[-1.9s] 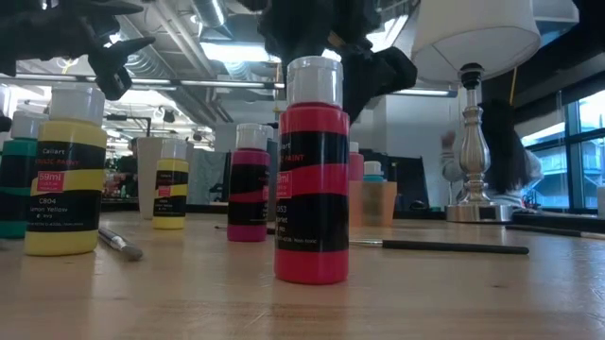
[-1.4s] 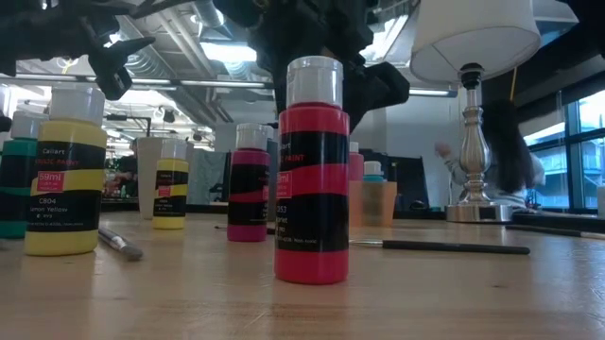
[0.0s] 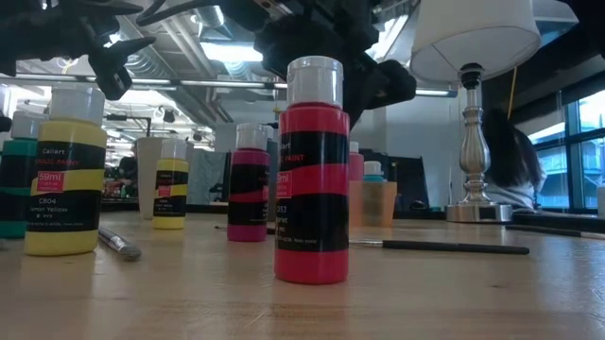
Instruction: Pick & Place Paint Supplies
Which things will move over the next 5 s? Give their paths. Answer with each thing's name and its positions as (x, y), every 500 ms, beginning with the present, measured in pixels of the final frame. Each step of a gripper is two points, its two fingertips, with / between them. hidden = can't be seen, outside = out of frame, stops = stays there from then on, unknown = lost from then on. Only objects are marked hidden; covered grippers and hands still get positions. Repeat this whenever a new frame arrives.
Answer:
golden yellow paint bottle: hidden hidden hidden (332, 62) (326, 76) hidden hidden (345, 157) hidden hidden hidden
robot's right gripper: (311, 140)/(332, 150) (327, 126)/(348, 137) (339, 73)/(357, 85) (332, 29)/(347, 39) (325, 66)/(334, 72) (332, 96)/(339, 99) (349, 132)/(355, 132) (342, 137)/(349, 138) (339, 141)/(345, 143) (336, 150)/(343, 151) (334, 156)/(340, 158)

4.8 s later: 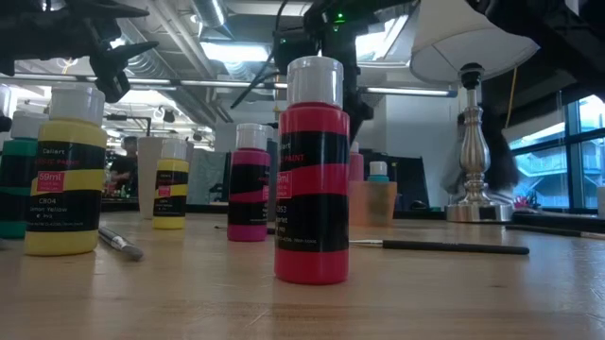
robot's right gripper: (335, 157)/(341, 158) (334, 156)/(340, 158) (337, 157)/(343, 159) (345, 164)/(350, 166) (345, 175)/(350, 177) (342, 176)/(352, 178) (333, 162)/(345, 165) (323, 111)/(336, 116) outside/(352, 28) outside outside/(492, 1)

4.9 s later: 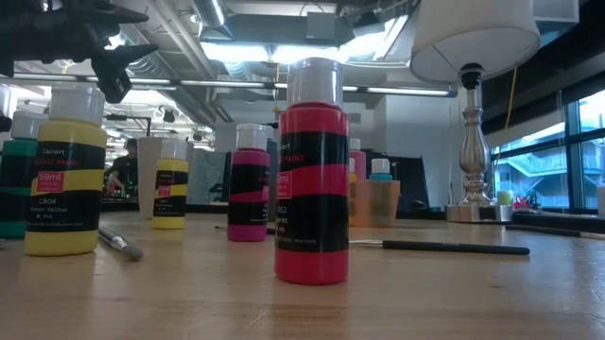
robot's left gripper: (157, 46)/(148, 20) (158, 46)/(148, 21) (160, 49)/(152, 24) (166, 56)/(160, 35) (166, 68)/(162, 48) (164, 65)/(159, 43) (165, 67)/(162, 46) (167, 71)/(165, 51) stops
robot's right gripper: outside outside/(454, 23) outside/(468, 20) outside/(487, 20) outside/(477, 25) (485, 14)/(489, 37) (557, 84)/(564, 93) (596, 147)/outside outside (600, 181)/outside (577, 191)/outside

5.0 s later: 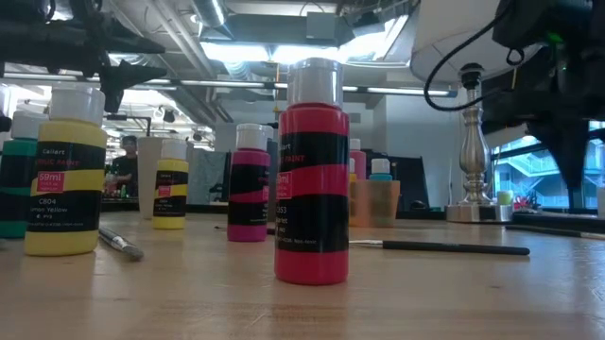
robot's right gripper: (577, 191)/outside (602, 203)/outside outside (590, 225)/outside (592, 225)/outside (583, 224)/outside (582, 224)/outside (584, 224)/outside outside outside outside

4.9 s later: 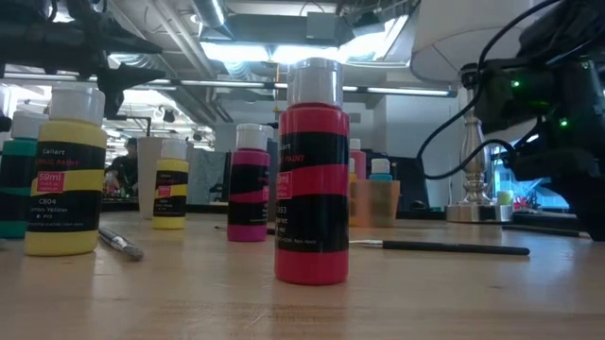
black-handled paintbrush: (560, 232) (560, 232) (560, 232) (558, 232) (555, 232) (549, 231) (546, 231) hidden hidden hidden hidden
robot's left gripper: (165, 73)/(162, 52) (165, 74)/(162, 52) (165, 74)/(162, 52) (165, 73)/(162, 52) (165, 73)/(162, 52) (165, 73)/(162, 51) (165, 73)/(162, 51) (165, 53)/(159, 29) outside outside outside
robot's right gripper: outside outside outside outside (603, 248)/outside outside (572, 227)/(572, 227) (509, 104)/(509, 104) outside outside outside

